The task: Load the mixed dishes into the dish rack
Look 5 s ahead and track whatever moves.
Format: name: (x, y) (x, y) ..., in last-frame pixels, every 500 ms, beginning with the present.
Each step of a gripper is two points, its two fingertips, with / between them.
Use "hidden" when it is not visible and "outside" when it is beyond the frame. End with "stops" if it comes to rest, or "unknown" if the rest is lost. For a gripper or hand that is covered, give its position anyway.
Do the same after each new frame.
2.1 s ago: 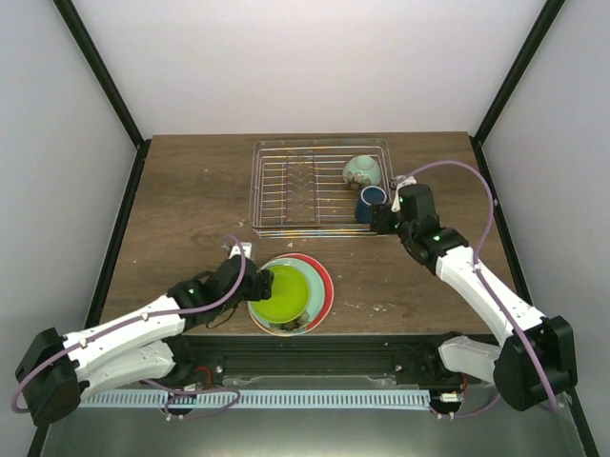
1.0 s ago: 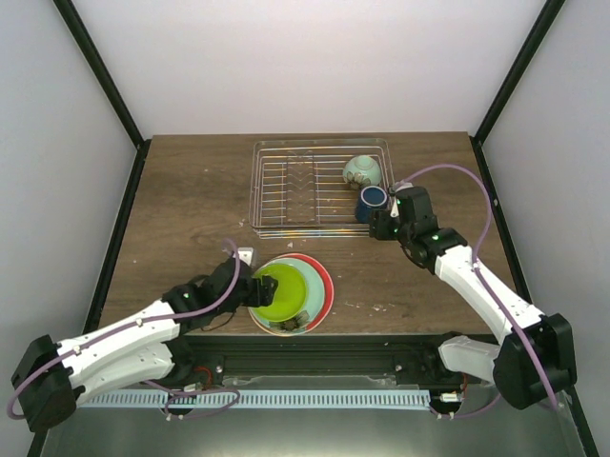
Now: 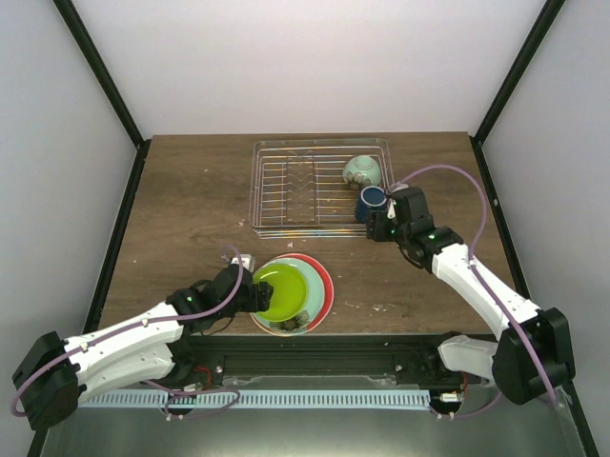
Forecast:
small lime green plate: (279, 292) (280, 293) (284, 295) (288, 297) (296, 297) (307, 286) (316, 276) (312, 273) (313, 269) (313, 262) (302, 195)
robot's left gripper: (246, 286)/(273, 289) (248, 285)/(275, 288) (254, 284)/(280, 287) (260, 285)/(285, 288) (268, 292)/(273, 293) (277, 290)/(278, 290) (288, 257)/(290, 257) (287, 259)/(288, 259) (288, 254)/(289, 254) (280, 247)/(296, 251) (251, 232)/(281, 238)
robot's right gripper: (366, 219)/(390, 219) (365, 219)/(390, 219) (364, 220)/(389, 220) (364, 221)/(388, 221) (366, 223)/(388, 223) (354, 226)/(376, 225) (333, 240)/(349, 236) (329, 243)/(343, 238) (323, 256)/(329, 253) (325, 249)/(326, 248) (315, 180)/(316, 179)

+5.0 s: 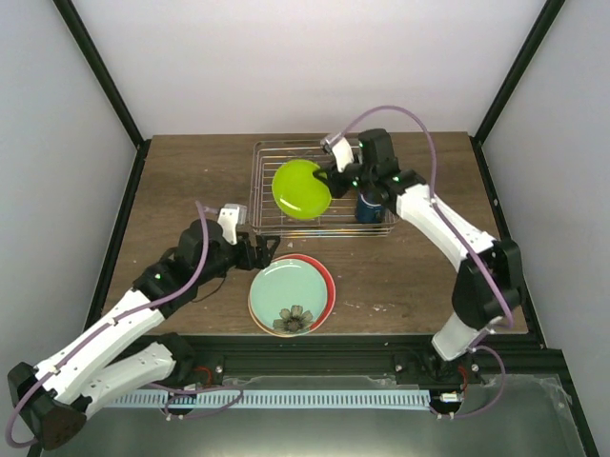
small lime green plate: (301, 189) (296, 143) (298, 144) (299, 147) (298, 150) stops
robot's left gripper: (248, 232)/(279, 238) (234, 250)/(267, 254) (223, 248)/(256, 250) (225, 249)/(258, 251) (228, 248)/(261, 250) (228, 251)/(260, 253) (229, 256)/(261, 257) (234, 268)/(264, 269) (245, 270)/(262, 272) (247, 278)/(264, 280) (251, 279)/(269, 282)
robot's right gripper: (314, 174)/(315, 173) (306, 130)/(307, 129) (313, 125)/(313, 123) (311, 136)/(311, 134) (306, 146)/(306, 144) (299, 162)/(303, 141) (303, 167)/(313, 134) (315, 151)/(342, 123) (311, 219)/(329, 205) (317, 247)/(334, 240) (312, 275)/(329, 269)

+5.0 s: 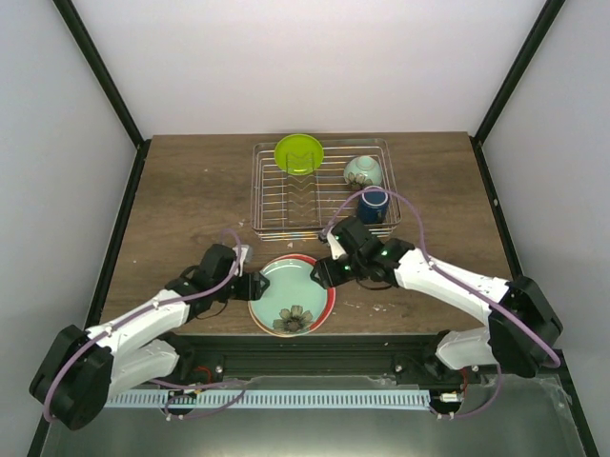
mint plate with dark flower: (288, 296) (287, 297) (284, 299) (274, 302) (275, 301) (273, 301) (271, 300) (270, 301) (270, 298) (269, 289) (275, 269)
red plate with teal flower: (295, 293) (295, 293) (294, 294) (288, 296) (288, 295) (285, 295) stops
robot's left gripper: (251, 279)/(269, 282) (252, 279)/(271, 281) (252, 279)/(270, 282) (250, 281)/(268, 283) (245, 278)/(268, 281) (238, 279)/(261, 281) (239, 286)/(251, 287) (240, 287)/(244, 287) (240, 282)/(243, 282) (235, 274)/(238, 274) (244, 256)/(246, 256)
robot's right gripper: (311, 277)/(328, 271) (310, 288)/(327, 283) (306, 292)/(321, 288) (305, 294)/(308, 293) (308, 292)/(311, 291) (303, 290)/(306, 289) (298, 287)/(301, 286) (297, 287)/(302, 285) (290, 290)/(309, 282) (300, 291)/(323, 281) (312, 289)/(341, 278)

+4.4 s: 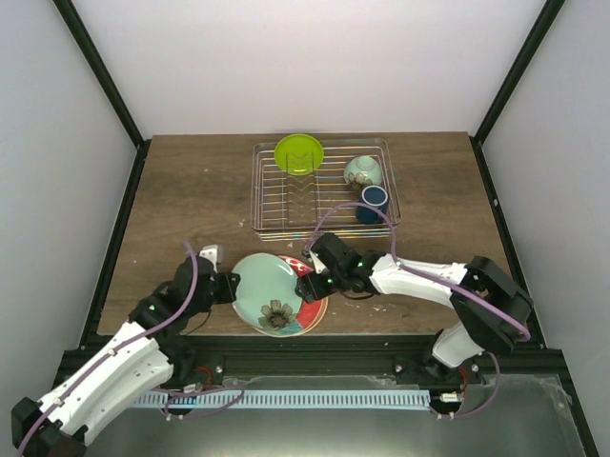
mint plate with dark flower: (268, 291) (274, 272) (280, 237) (285, 181) (289, 154) (294, 150) (299, 153) (304, 158) stops
robot's left gripper: (236, 276)/(238, 275) (242, 261)/(244, 262) (252, 220)/(254, 221) (265, 152)/(268, 154) (278, 129)/(279, 131) (292, 125)/(293, 128) (302, 137)/(302, 139) (316, 146)/(316, 148) stops
robot's right gripper: (297, 291)/(319, 281) (311, 290)/(340, 279) (321, 291)/(352, 280) stops

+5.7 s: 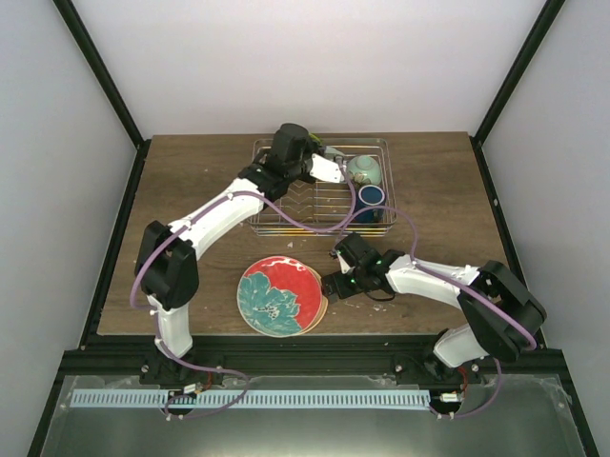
mint plate with dark flower: (311, 157) (300, 157) (300, 162) stops
robot's left gripper: (321, 143)/(320, 146) (307, 143)/(307, 145) (307, 149)/(307, 152) (308, 146)/(307, 156) (307, 125)/(308, 158) (270, 77)/(303, 109) (242, 221)/(273, 229) (211, 276)/(241, 272) (229, 289)/(254, 284) (239, 293)/(252, 291) (245, 291)/(249, 290)

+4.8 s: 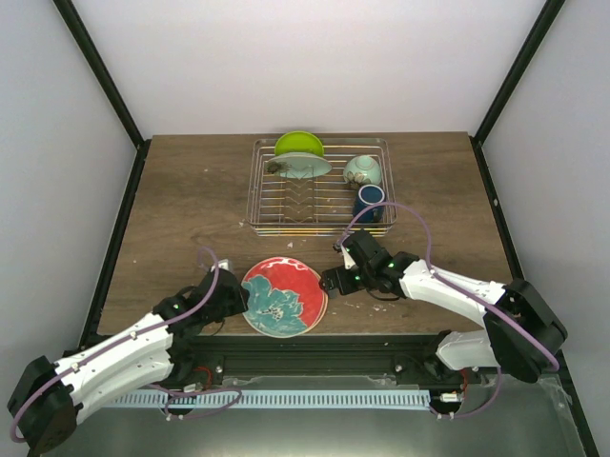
red plate with teal flower: (282, 297) (284, 296) (283, 299) (288, 304) (296, 304) (304, 304) (304, 306) (300, 308) (297, 307) (300, 283) (311, 221)
pale orange plate: (289, 299) (292, 299) (296, 302) (300, 306) (301, 308) hidden hidden hidden hidden (296, 307) (296, 307)
robot's left gripper: (243, 293)/(248, 292) (243, 288)/(246, 287) (245, 287)/(247, 287) (254, 292)/(256, 291) (260, 291)/(261, 290) (267, 287)/(268, 287) (268, 286)/(270, 286) (262, 282)/(271, 283) (254, 263)/(278, 266) (219, 249)/(255, 247) (218, 224)/(254, 224)
robot's right gripper: (320, 284)/(350, 275) (321, 285)/(351, 276) (318, 285)/(345, 277) (316, 289)/(342, 281) (316, 288)/(341, 279) (313, 294)/(332, 286) (317, 298)/(327, 294) (320, 301)/(322, 300) (321, 304)/(323, 303) (321, 279)/(323, 278) (344, 210)/(347, 208)

